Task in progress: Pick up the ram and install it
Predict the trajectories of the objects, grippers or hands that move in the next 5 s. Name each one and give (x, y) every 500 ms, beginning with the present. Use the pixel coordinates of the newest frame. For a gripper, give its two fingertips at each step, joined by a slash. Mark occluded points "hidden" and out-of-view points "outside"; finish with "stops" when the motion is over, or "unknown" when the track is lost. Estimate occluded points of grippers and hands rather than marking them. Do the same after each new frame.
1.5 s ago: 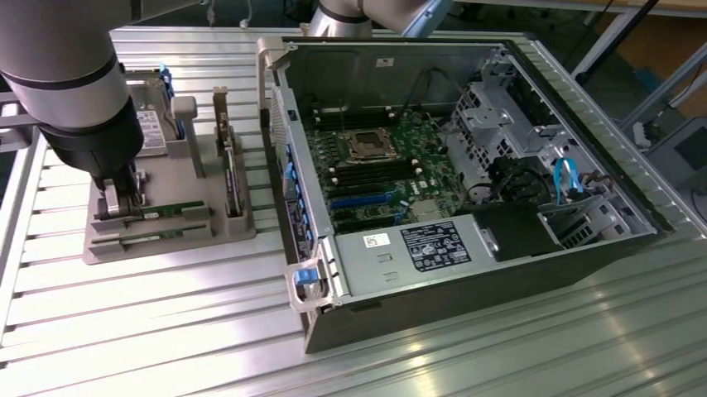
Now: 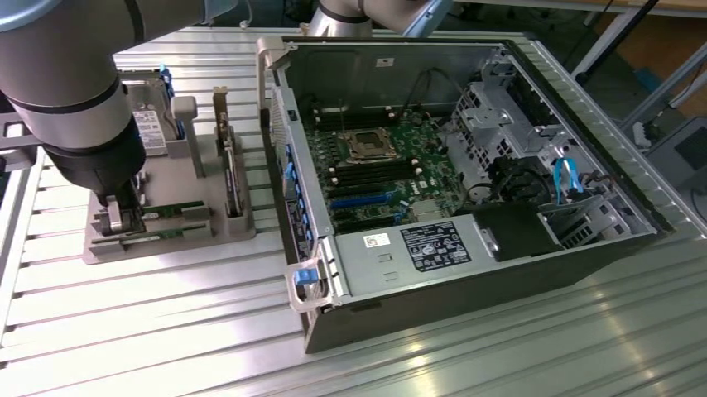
black robot gripper: (130, 235)/(131, 222) (132, 236)/(133, 223) (134, 238)/(135, 225) (143, 238)/(144, 225) (153, 237)/(154, 223) (159, 236)/(160, 222) stops

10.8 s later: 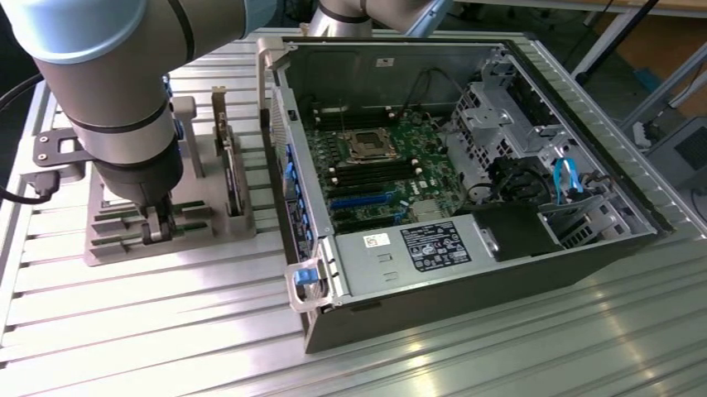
green RAM stick: (149, 235) (149, 235) (149, 235) (149, 234) (148, 233) (147, 232) (147, 229) (145, 226) (143, 222) (141, 218) (137, 212)
black robot gripper: (161, 232)/(161, 227) (161, 232)/(161, 227) (161, 232)/(161, 227) (161, 231)/(161, 227) (160, 230)/(160, 226) (160, 229)/(160, 225) (159, 226)/(159, 222) (158, 223)/(158, 218) (156, 219)/(156, 215) (155, 215)/(155, 211) (152, 208)/(152, 204)

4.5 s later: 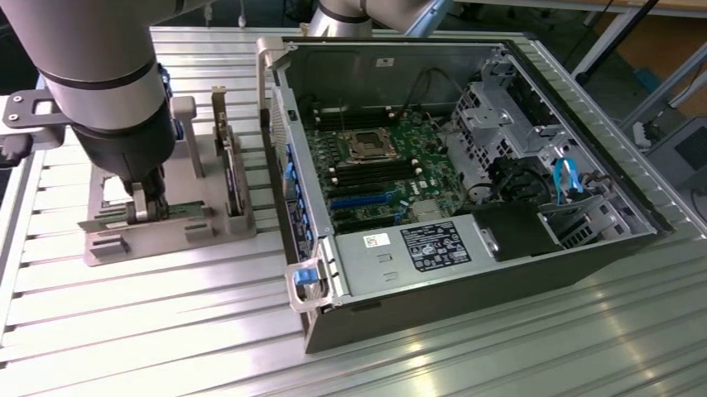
green RAM stick: (141, 218) (137, 212) (132, 204) (126, 193) (119, 181) (111, 169) (105, 159) (98, 149) (91, 139) (87, 133) (87, 129)
black robot gripper: (155, 215)/(155, 211) (152, 208)/(152, 204) (148, 201)/(148, 196) (144, 190)/(144, 185) (138, 178)/(138, 173) (133, 165)/(133, 161) (128, 154)/(128, 150) (123, 143)/(123, 139) (117, 132)/(117, 128) (114, 126)/(114, 122) (113, 122)/(113, 117)

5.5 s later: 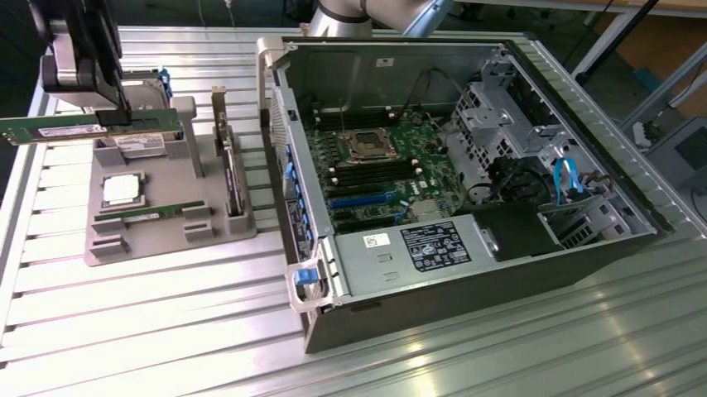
green RAM stick: (87, 127) (112, 125) (140, 124) (168, 122) (194, 121) (218, 120) (241, 119) (264, 118) (292, 116) (305, 115) (322, 114)
black robot gripper: (114, 119)/(114, 115) (138, 118)/(138, 113) (165, 116)/(165, 112) (193, 116)/(193, 111) (218, 114)/(218, 110) (243, 113)/(243, 109) (266, 112)/(266, 108) (290, 111)/(290, 106) (316, 109)/(316, 105) (329, 109)/(329, 105) (346, 108)/(346, 104)

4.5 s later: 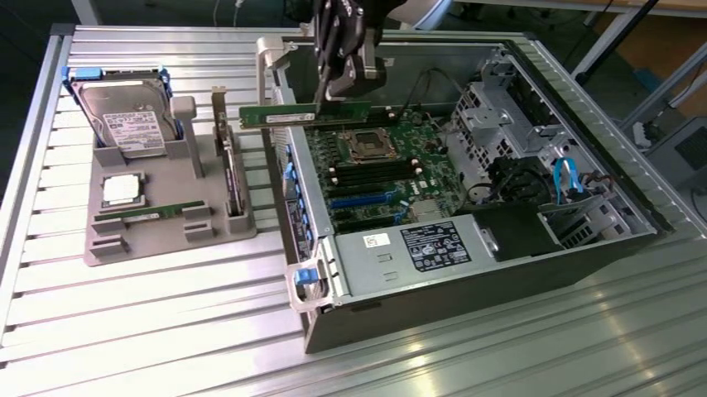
green RAM stick: (305, 115) (322, 114) (340, 113) (358, 113) (376, 111) (395, 110) (410, 109) (413, 109) (415, 110) (416, 110) (412, 102)
black robot gripper: (329, 109)/(329, 105) (346, 108)/(346, 104) (364, 108)/(364, 103) (382, 107)/(382, 103) (400, 106)/(400, 102) (419, 105)/(418, 100) (435, 104)/(434, 99) (437, 104)/(436, 99) (439, 104)/(438, 99) (440, 104)/(439, 99) (435, 95)/(434, 91)

